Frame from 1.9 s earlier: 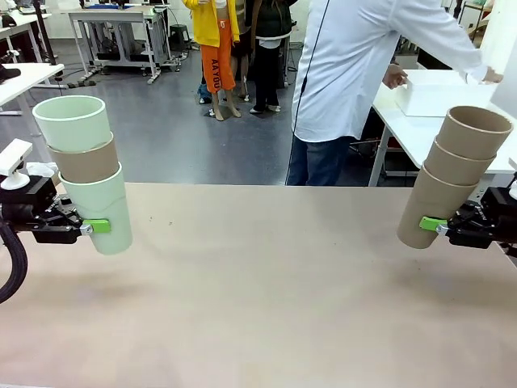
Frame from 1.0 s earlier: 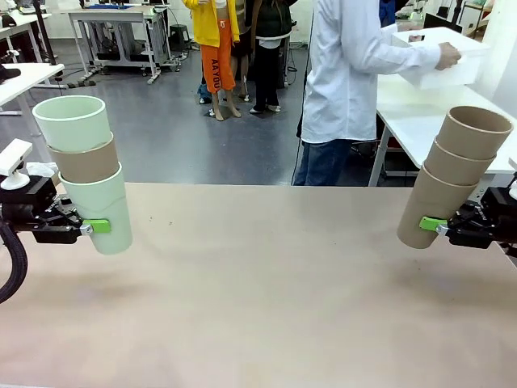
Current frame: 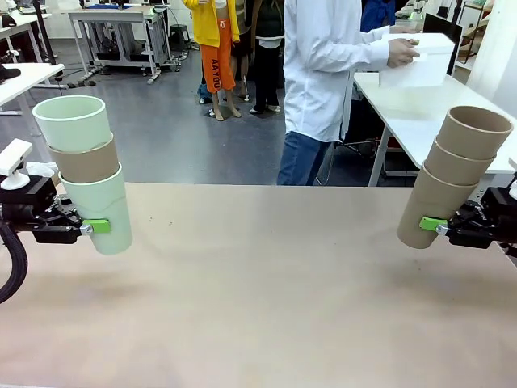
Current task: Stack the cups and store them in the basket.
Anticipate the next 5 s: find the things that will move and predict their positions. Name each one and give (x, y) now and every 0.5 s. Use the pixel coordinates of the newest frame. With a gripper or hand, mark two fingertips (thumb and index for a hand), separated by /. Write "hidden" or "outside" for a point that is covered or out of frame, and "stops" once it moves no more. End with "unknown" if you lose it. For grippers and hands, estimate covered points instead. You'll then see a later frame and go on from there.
green and brown cup stack: (87, 172) (87, 172) (87, 172) (87, 172) (87, 172) (87, 172) (87, 172) (87, 172) (87, 172) (92, 164) (104, 143)
white plastic basket: (414, 61) (384, 83) (330, 113) (292, 146) (274, 201) (274, 222) (279, 223) (275, 224) (271, 224) stops
hand on the left: (418, 43)/(419, 55) (351, 65)/(356, 77) (266, 88)/(265, 103) (216, 113)/(210, 128) (188, 160)/(176, 173) (179, 177)/(167, 190) (182, 179)/(171, 192) (178, 182)/(167, 193) (174, 189)/(163, 199) (171, 199)/(161, 208) (172, 205)/(162, 212)
hand on the right: (414, 31)/(417, 41) (417, 49)/(411, 61) (386, 77)/(387, 88) (365, 113)/(373, 121) (366, 164)/(374, 175) (371, 181)/(378, 193) (375, 181)/(382, 193) (372, 183)/(379, 195) (371, 180)/(379, 193) (370, 168)/(380, 183) (367, 168)/(377, 183)

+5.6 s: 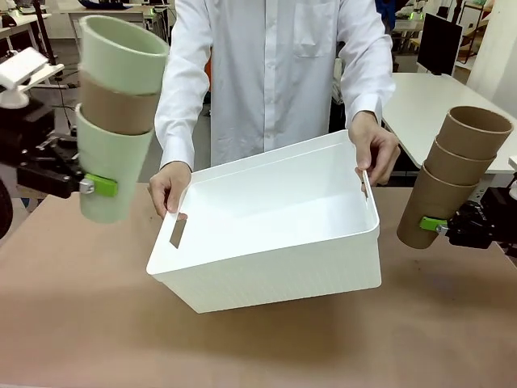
green and brown cup stack: (118, 117) (209, 150) (246, 187) (267, 215) (271, 235) (273, 243) (266, 258) (263, 258) (254, 254) (249, 252) (249, 251)
hand on the left: (172, 211)/(164, 217) (174, 212)/(165, 218) (175, 211)/(166, 218) (175, 211)/(166, 219) (176, 212)/(168, 220) (178, 212)/(170, 221) (182, 217)/(175, 226) (179, 210)/(171, 218) (174, 190)/(165, 200) (171, 182)/(162, 192) (171, 181)/(162, 191)
hand on the right: (364, 168)/(372, 183) (365, 171)/(374, 185) (367, 174)/(376, 187) (365, 174)/(374, 188) (366, 173)/(375, 186) (365, 175)/(373, 188) (366, 184)/(373, 196) (366, 183)/(374, 194) (371, 189)/(378, 199) stops
robot's left gripper: (120, 190)/(138, 163) (187, 209)/(197, 183) (225, 232)/(228, 207) (245, 254)/(245, 228) (248, 272)/(249, 245) (253, 279)/(253, 248) (256, 273)/(256, 242) (226, 238)/(234, 210) (110, 158)/(136, 136) (37, 135)/(62, 112) (47, 140)/(72, 117)

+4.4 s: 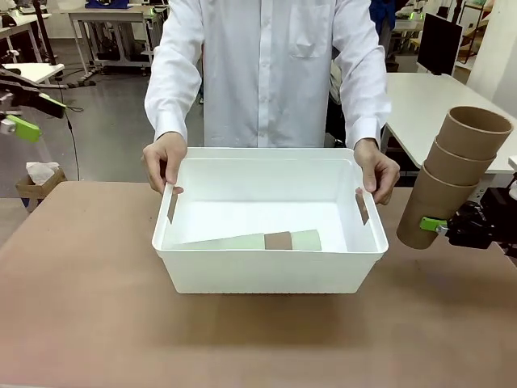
green and brown cup stack: (249, 252) (249, 251) (249, 250) (264, 253) (287, 259) (292, 259) (295, 260) stops
brown cup stack: (452, 175) (452, 175) (452, 175) (452, 175) (462, 156) (462, 113) (407, 102) (348, 124) (323, 152) (299, 180) (286, 204)
white plastic basket: (269, 220) (269, 220) (268, 219) (268, 219) (271, 220) (275, 221) (278, 223) stops
hand on the left: (171, 183)/(162, 192) (171, 181)/(162, 192) (174, 172)/(165, 183) (181, 158)/(172, 172) (186, 155)/(178, 171) (189, 155)/(180, 171) (191, 159)/(183, 172) stops
hand on the right: (370, 191)/(376, 202) (371, 191)/(377, 202) (370, 199)/(376, 210) (369, 213)/(373, 224) (371, 218)/(375, 229) (375, 218)/(380, 228) (378, 218)/(383, 229) (379, 217)/(384, 228) (379, 216)/(384, 227) stops
robot's right gripper: (411, 198)/(419, 221) (411, 198)/(419, 221) (411, 198)/(419, 221) (411, 198)/(419, 221) (414, 190)/(423, 212) (440, 138)/(452, 157) (395, 141)/(396, 160) (361, 153)/(356, 176) (342, 171)/(335, 196) (321, 193)/(313, 219) (309, 211)/(303, 238)

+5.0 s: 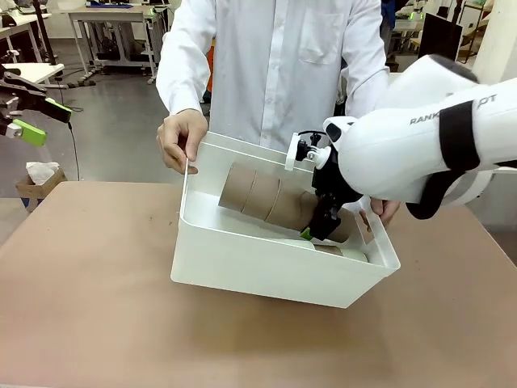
green and brown cup stack: (295, 256) (294, 256) (292, 259) (292, 259) (291, 253) (292, 243) (291, 240) (285, 218) (277, 185) (268, 151) (273, 129)
brown cup stack: (286, 204) (283, 208) (282, 216) (282, 227) (283, 222) (288, 213) (287, 209) (282, 190) (273, 161) (265, 132) (269, 113)
white plastic basket: (279, 220) (279, 219) (279, 222) (276, 223) (270, 220) (268, 215) (268, 212) (266, 193) (262, 164) (258, 135) (270, 116)
hand on the left: (191, 160)/(185, 171) (191, 159)/(184, 170) (191, 165)/(183, 173) (186, 165)/(179, 175) (171, 167)/(166, 173) (166, 171)/(159, 177) (167, 166)/(160, 172) (172, 148)/(165, 155) (179, 121)/(173, 128) (186, 95)/(180, 101) (202, 80)/(199, 88)
hand on the right: (378, 213)/(383, 224) (377, 212)/(382, 223) (375, 215)/(380, 224) (375, 213)/(380, 225) (375, 198)/(380, 210) (375, 175)/(381, 188) (374, 173)/(381, 186) (365, 158)/(372, 170) (351, 132)/(357, 144) (337, 106)/(343, 117) (336, 86)/(341, 96)
robot's right gripper: (309, 211)/(303, 238) (306, 213)/(300, 241) (303, 202)/(298, 234) (327, 174)/(324, 206) (418, 120)/(429, 150) (476, 110)/(496, 134) (478, 108)/(498, 132) stops

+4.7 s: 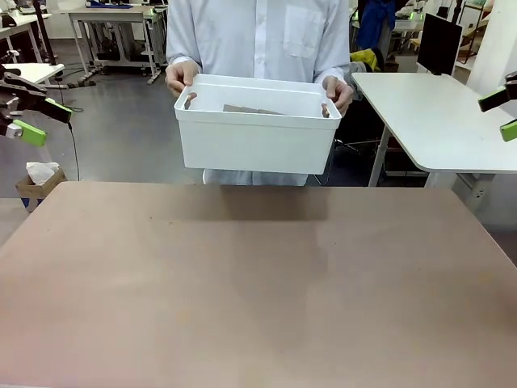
green and brown cup stack: (264, 137) (279, 124) (292, 112) hidden hidden hidden hidden hidden hidden hidden hidden
brown cup stack: (262, 120) (273, 108) (283, 98) hidden hidden hidden hidden hidden hidden hidden hidden
white plastic basket: (257, 124) (279, 112) (310, 97) (375, 72) (409, 61) (429, 64) (437, 83) (444, 99) stops
hand on the left: (189, 84)/(183, 91) (211, 78)/(209, 87) (250, 71)/(250, 81) (352, 60)/(348, 68) (410, 51)/(406, 59) (441, 51)/(437, 59) (456, 74)/(451, 82) (468, 94)/(463, 102) (451, 100)/(450, 109) (381, 114)/(386, 128) (350, 143)/(346, 149)
hand on the right: (331, 96)/(337, 107) (340, 80)/(344, 89) (354, 62)/(358, 70) (393, 37)/(395, 48) (397, 29)/(400, 39) (406, 33)/(403, 41) (419, 53)/(415, 59) (429, 69)/(424, 74) (429, 70)/(425, 74) outside outside

